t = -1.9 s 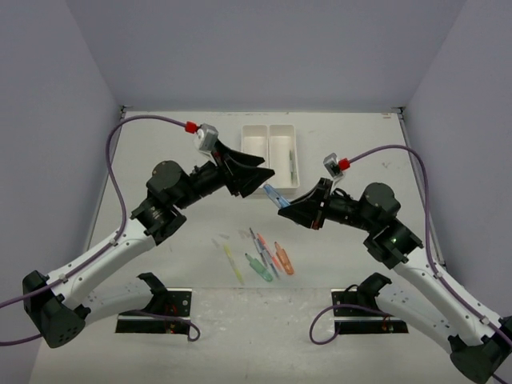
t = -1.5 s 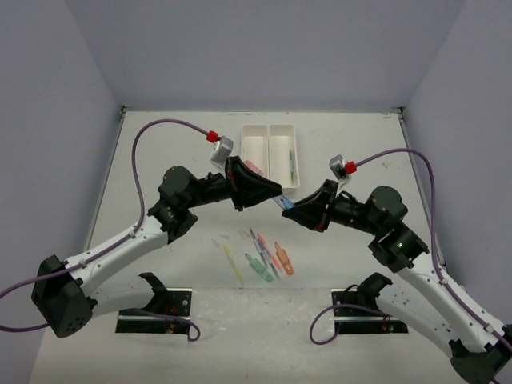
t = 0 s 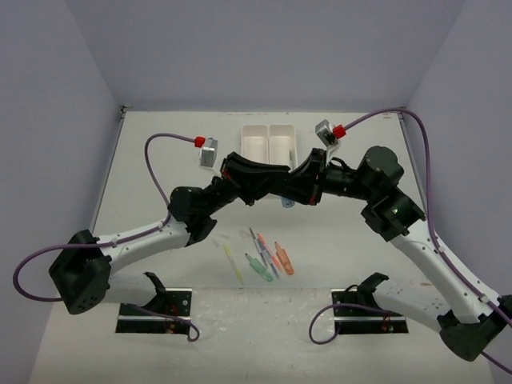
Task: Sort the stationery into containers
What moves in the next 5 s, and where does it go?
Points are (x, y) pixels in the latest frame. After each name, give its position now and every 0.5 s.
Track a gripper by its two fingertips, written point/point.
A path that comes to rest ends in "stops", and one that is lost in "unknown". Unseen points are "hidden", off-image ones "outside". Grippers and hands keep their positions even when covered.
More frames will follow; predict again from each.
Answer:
blue highlighter: (286, 194) (285, 199) (277, 197) (265, 150) (259, 163) (258, 167) stops
orange highlighter: (284, 259) (284, 259) (284, 259) (284, 259) (284, 259) (284, 259) (284, 259) (284, 259) (284, 257) (284, 221) (285, 218)
robot's left gripper: (292, 175)/(293, 176) (293, 181)/(293, 181) (282, 178)/(283, 178) (268, 124)/(269, 125) (252, 148)/(258, 148) (237, 136)/(257, 135) (191, 157)/(219, 156) (191, 181)/(219, 181) (194, 187)/(221, 188) (247, 196)/(263, 201) (277, 197)/(283, 200)
robot's right gripper: (270, 187)/(271, 185) (269, 202)/(272, 191) (281, 196)/(298, 180) (317, 182)/(344, 178) (314, 188)/(341, 185) (299, 195)/(322, 190) (281, 247)/(295, 242) (282, 264)/(293, 259) (285, 264)/(291, 262) (283, 232)/(289, 230) (283, 225)/(289, 222)

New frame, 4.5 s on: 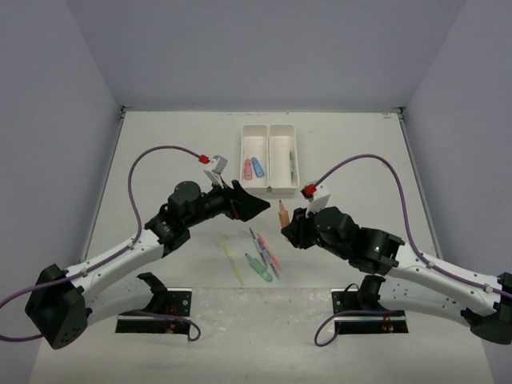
orange highlighter: (284, 218) (285, 218) (281, 215) (273, 204) (266, 182) (270, 193) (274, 200) (280, 202) (275, 200) (286, 205) (285, 205)
robot's left gripper: (253, 198)/(268, 203) (278, 197)/(283, 199) (287, 195)/(287, 196) (276, 184)/(277, 184) (269, 165)/(269, 165) (276, 178)/(277, 178) (282, 189)/(282, 189) (283, 186)/(283, 187) (271, 143)/(283, 155) (281, 179)/(282, 183) (284, 185)/(284, 187)
robot's right gripper: (283, 229)/(289, 227) (283, 225)/(289, 222) (282, 224)/(287, 221) (272, 219)/(278, 216) (272, 232)/(291, 223) (264, 212)/(270, 211) (266, 201)/(269, 201) (268, 201)/(271, 200) (272, 204)/(273, 203) (279, 207)/(280, 205) (279, 207)/(280, 205)

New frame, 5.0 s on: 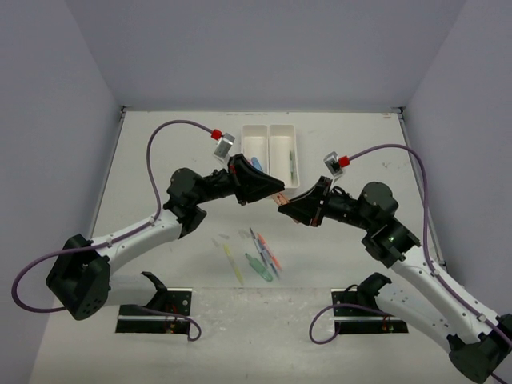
orange highlighter: (285, 205) (279, 202) (277, 202) (271, 196) (272, 198) (266, 194) (260, 169) (254, 146) (257, 152) (259, 157) (259, 157)
robot's left gripper: (284, 185)/(284, 187) (283, 181)/(283, 182) (282, 180)/(282, 181) (281, 172)/(281, 173) (281, 176)/(281, 177) (275, 182)/(276, 183) (264, 125)/(265, 125) (256, 136)/(258, 136) (251, 143)/(264, 143) (214, 116)/(242, 113) (180, 176)/(209, 170)
robot's right gripper: (279, 207)/(280, 205) (275, 203)/(276, 201) (265, 199)/(266, 197) (260, 185)/(261, 184) (264, 193)/(268, 185) (272, 196)/(279, 183) (315, 181)/(332, 177) (318, 191)/(336, 188) (316, 194)/(335, 189) (294, 206)/(303, 204) (271, 251)/(278, 247)

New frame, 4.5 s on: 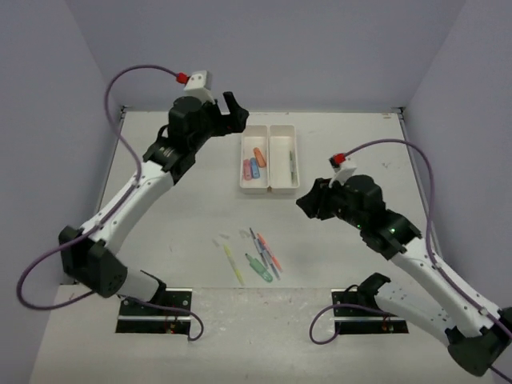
thin orange pen: (270, 252) (271, 251) (272, 251) (273, 250) (277, 245) (288, 233) (302, 229) (303, 230) (303, 230) (291, 233) (270, 239)
clear pen cap: (215, 242) (215, 242) (215, 242) (215, 242) (215, 242) (215, 242) (215, 242) hidden hidden hidden (250, 195)
robot's left gripper: (218, 116)/(246, 114) (181, 174)/(209, 169) (177, 187)/(206, 182) (177, 188)/(206, 183) (192, 200)/(219, 194) (218, 217)/(243, 212) (211, 228)/(222, 224) (207, 236)/(214, 234) (211, 239)/(212, 238) (213, 230)/(213, 230) (254, 185)/(254, 185)
robot's right gripper: (297, 202)/(307, 200) (272, 250)/(279, 247) (269, 252)/(274, 249) (272, 250)/(276, 248) (276, 247)/(277, 247) (288, 227)/(289, 227) (302, 228)/(303, 228) (303, 228)/(304, 228) (303, 229)/(304, 228) (291, 235)/(292, 234) (269, 241)/(269, 240)

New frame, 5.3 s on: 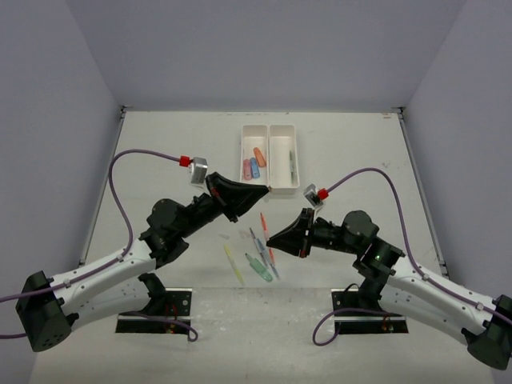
thin orange pen: (268, 239) (272, 234) (274, 231) (271, 233) (274, 230) (275, 227) (271, 217) (269, 211) stops
robot's left gripper: (267, 187)/(267, 187) (266, 188)/(266, 188) (269, 189)/(269, 189) (268, 188)/(268, 188) (268, 188)/(268, 188) (271, 187)/(271, 187) (269, 186)/(269, 186) (272, 188)/(272, 189) (273, 190)/(273, 191) (268, 179)/(275, 190) (268, 176)/(272, 181)
robot's right gripper: (267, 241)/(267, 240) (271, 237)/(272, 236) (274, 232)/(274, 232) (271, 235)/(271, 234) (274, 233)/(274, 232) (275, 227)/(275, 227) (271, 219)/(272, 218) (269, 214)/(269, 213) (261, 212)/(263, 209) stops

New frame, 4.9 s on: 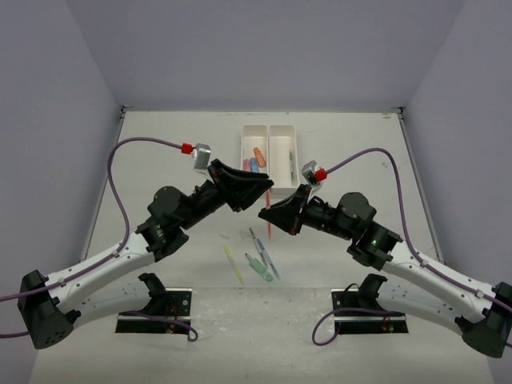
thin orange pen: (268, 211) (266, 208) (266, 204) (274, 189) (282, 174) (286, 165) (279, 171) stops
thin blue pen: (269, 259) (269, 259) (269, 259) (269, 259) (269, 259) (269, 259) (269, 259) (269, 259) (274, 257) (280, 254) (286, 250)
robot's left gripper: (268, 175)/(272, 180) (271, 180)/(271, 180) (261, 179)/(261, 179) (254, 171)/(256, 171) (200, 161)/(229, 151) (201, 192)/(231, 187) (187, 196)/(217, 190) (177, 199)/(208, 192) (180, 203)/(211, 197) (185, 211)/(214, 203) (198, 231)/(223, 221)
robot's right gripper: (260, 212)/(260, 211) (261, 212)/(261, 211) (256, 205)/(257, 204) (248, 199)/(248, 199) (272, 152)/(273, 152) (284, 161)/(294, 161) (270, 184)/(277, 182) (265, 246)/(270, 244) (266, 253)/(270, 251) (266, 254)/(269, 252) (283, 247)/(283, 247)

